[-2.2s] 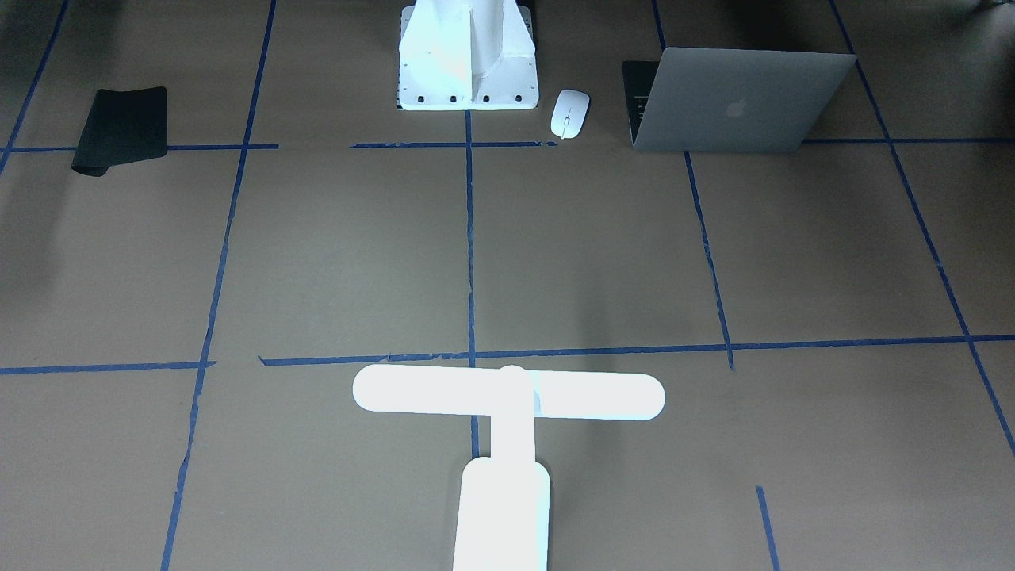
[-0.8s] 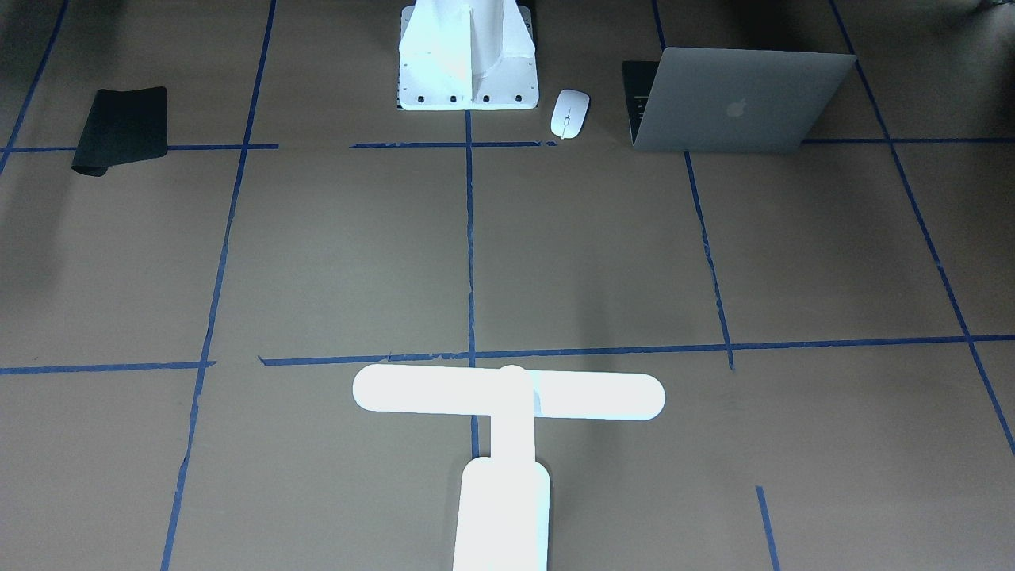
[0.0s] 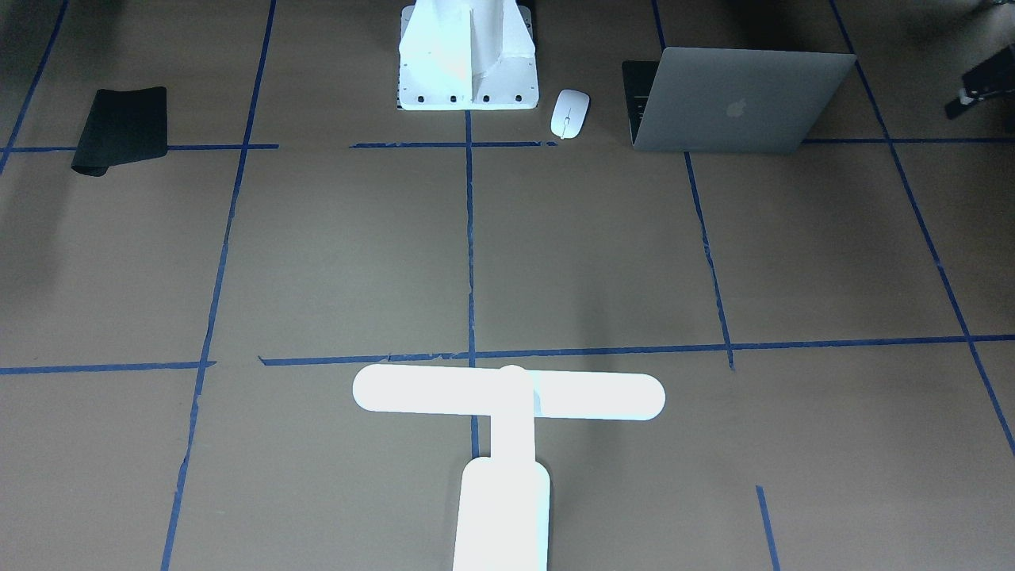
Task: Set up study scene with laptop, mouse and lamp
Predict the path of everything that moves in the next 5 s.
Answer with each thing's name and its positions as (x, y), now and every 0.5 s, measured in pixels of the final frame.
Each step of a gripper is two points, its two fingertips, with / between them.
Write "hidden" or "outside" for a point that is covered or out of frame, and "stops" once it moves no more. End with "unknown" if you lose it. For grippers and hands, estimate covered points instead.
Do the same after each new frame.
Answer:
robot's left gripper: (962, 115)/(909, 103) (892, 85)/(840, 81) (816, 74)/(773, 96) (776, 50)/(747, 84) (770, 34)/(749, 74) (776, 28)/(757, 70) (772, 32)/(757, 76) (763, 40)/(751, 82) (750, 53)/(744, 84) (743, 75)/(742, 79) (761, 92)/(761, 94)

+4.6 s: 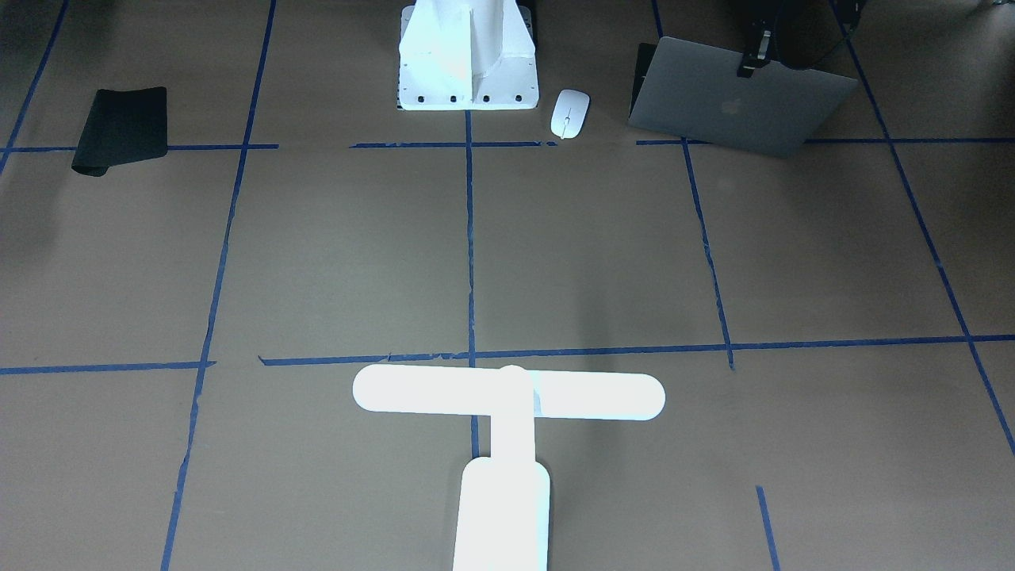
grey laptop: (734, 97) (741, 119) (724, 150) (653, 197) (582, 240) (510, 279) (499, 292) (494, 301) (493, 308) (491, 314) (490, 317)
robot's left gripper: (744, 77)/(743, 80) (762, 94)/(762, 96) (726, 130)/(726, 132) (650, 175)/(650, 178) (565, 221)/(565, 224) (503, 259)/(503, 262) (491, 287)/(491, 290) (489, 302)/(489, 305) (486, 325)/(486, 328) (491, 340)/(488, 379) (488, 318)/(481, 362)

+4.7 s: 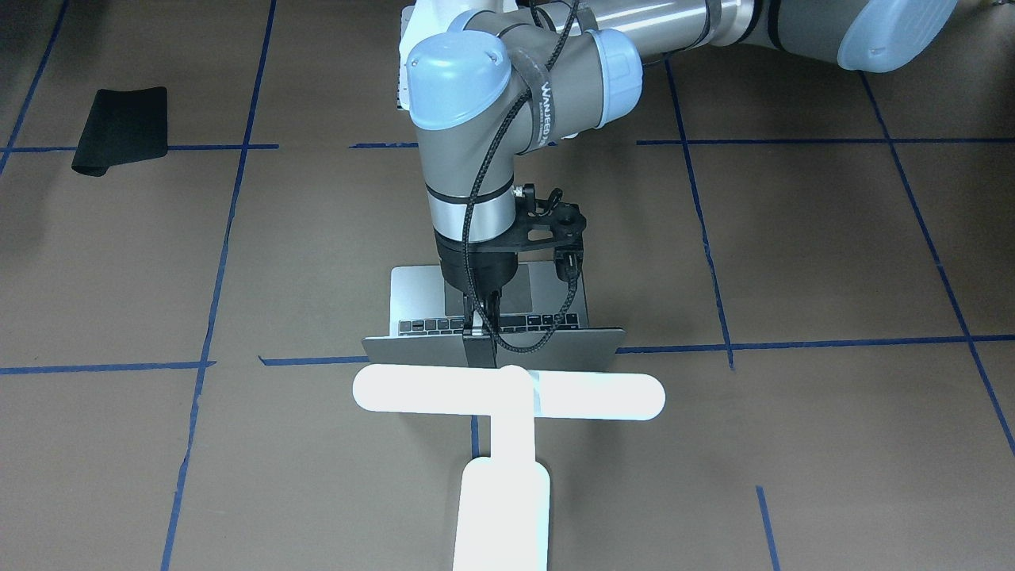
black mouse pad: (124, 128) (124, 128) (124, 128) (124, 128) (124, 128) (126, 128) (129, 128) (132, 128) (162, 153) (214, 196) (266, 239)
robot's left gripper: (490, 340)/(485, 384) (497, 285)/(490, 327) (505, 223)/(496, 261) (526, 167)/(502, 204) (543, 116)/(512, 146) (540, 105)/(508, 132) (539, 104)/(506, 130) (539, 103)/(506, 129) (539, 103)/(507, 129) (542, 103)/(509, 128) (549, 100)/(513, 123)
robot's right gripper: outside outside outside (24, 160)/outside (61, 157)/(13, 158) (83, 159)/(40, 158) (99, 154)/(60, 153) (93, 155)/(84, 155) (125, 164)/(124, 164) (173, 212)/(172, 212) (238, 266)/(237, 266)

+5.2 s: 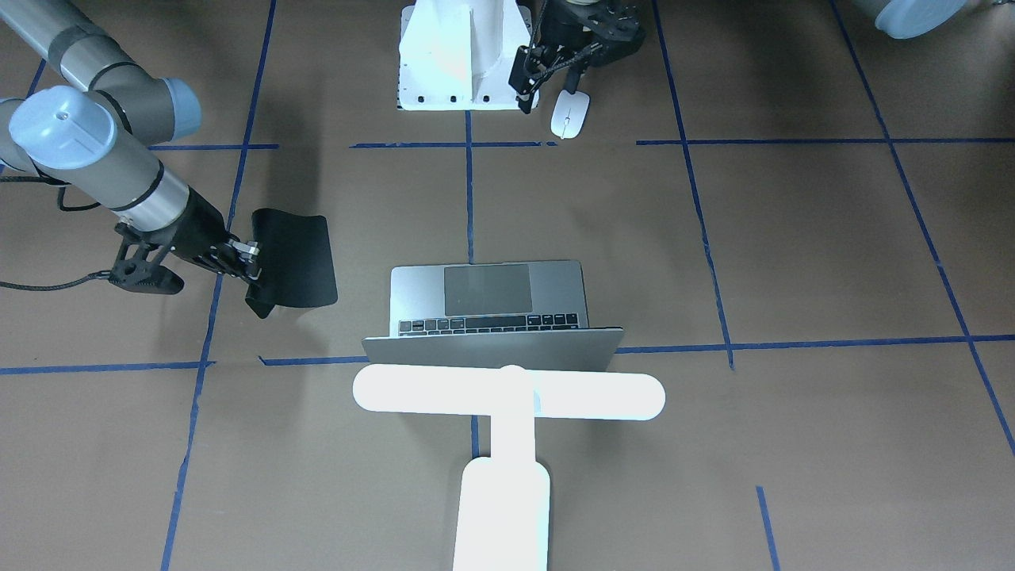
black mouse pad: (292, 260) (313, 293) (328, 317) (327, 322) stops
robot's left gripper: (564, 98)/(523, 115) (582, 78)/(536, 87) (578, 73)/(530, 80) (584, 78)/(534, 79) (600, 85)/(549, 78) (605, 96)/(558, 84) (601, 113)/(556, 98) (598, 122)/(554, 108) (596, 124)/(553, 110) (593, 124)/(554, 111) (587, 124)/(557, 114)
robot's right gripper: (260, 286)/(259, 286) (289, 327)/(288, 327) (291, 345)/(290, 345) (306, 349)/(279, 341) (299, 345)/(251, 333) (258, 335)/(213, 321) stops

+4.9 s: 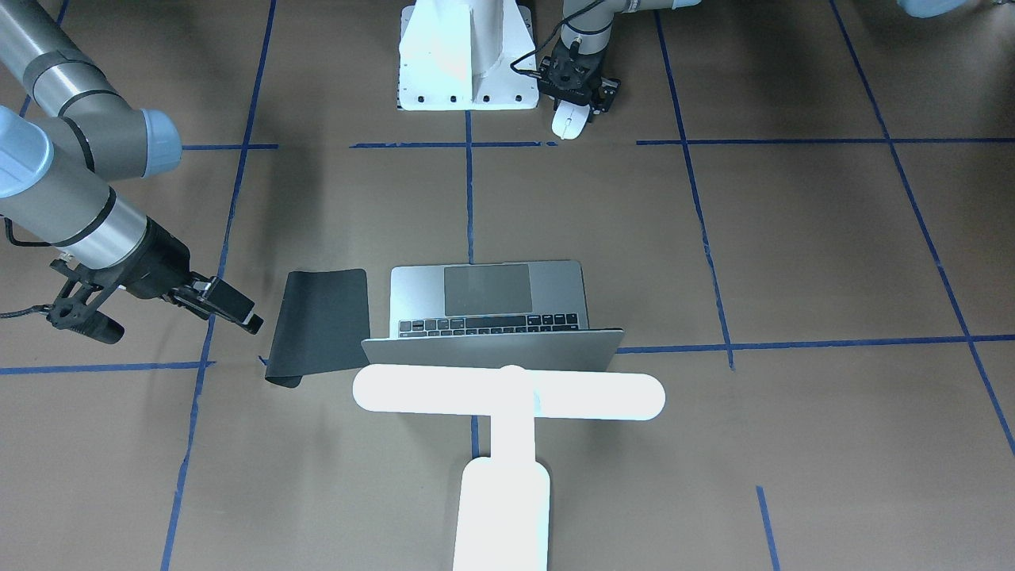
white computer mouse: (569, 113) (548, 105) (527, 97) (495, 104) (434, 146) (374, 187) (348, 226) (324, 264) (309, 298) (325, 319) (326, 326)
robot's left gripper: (589, 124)/(556, 113) (581, 115)/(552, 104) (557, 104)/(526, 90) (515, 113)/(481, 97) (459, 151)/(422, 137) (392, 198)/(355, 188) (339, 240)/(300, 233) (323, 276)/(283, 273) (334, 316)/(293, 314) (346, 328)/(306, 327) (348, 323)/(292, 322)
robot's right gripper: (253, 330)/(208, 316) (253, 327)/(208, 314) (193, 319)/(152, 303) (106, 312)/(65, 297) (58, 301)/(16, 289) (43, 296)/outside (41, 293)/outside (38, 289)/outside stops

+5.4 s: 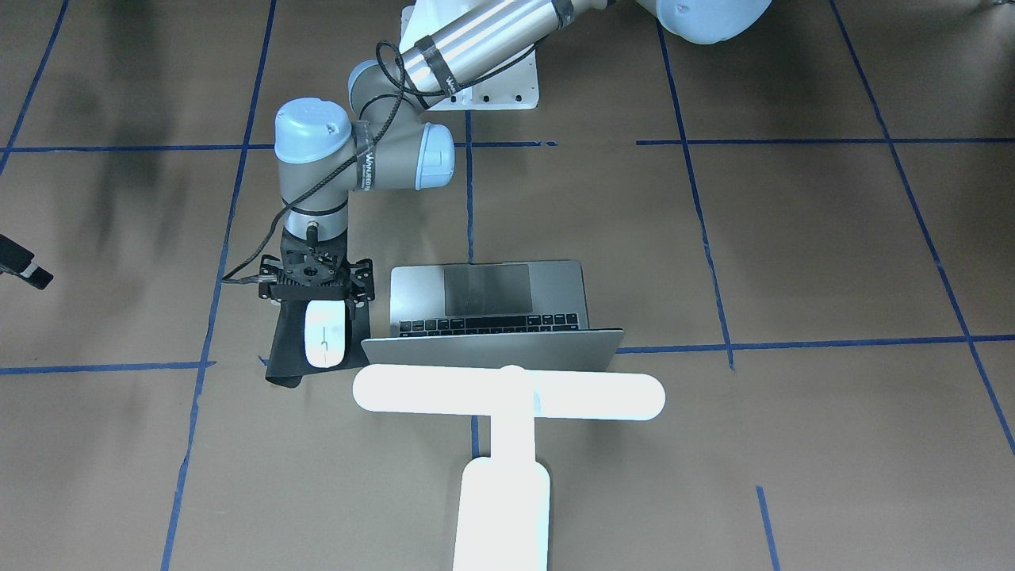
robot's left gripper: (336, 318)/(273, 315) (313, 299)/(247, 294) (338, 276)/(271, 271) (445, 236)/(382, 227) (541, 219)/(480, 207) (643, 197)/(582, 180) (806, 195)/(742, 173) (975, 203)/(909, 182) outside/(990, 188) outside/(1006, 187) outside/(1005, 181)
robot's right gripper: (39, 281)/outside (30, 279)/outside outside outside outside outside outside outside outside stops

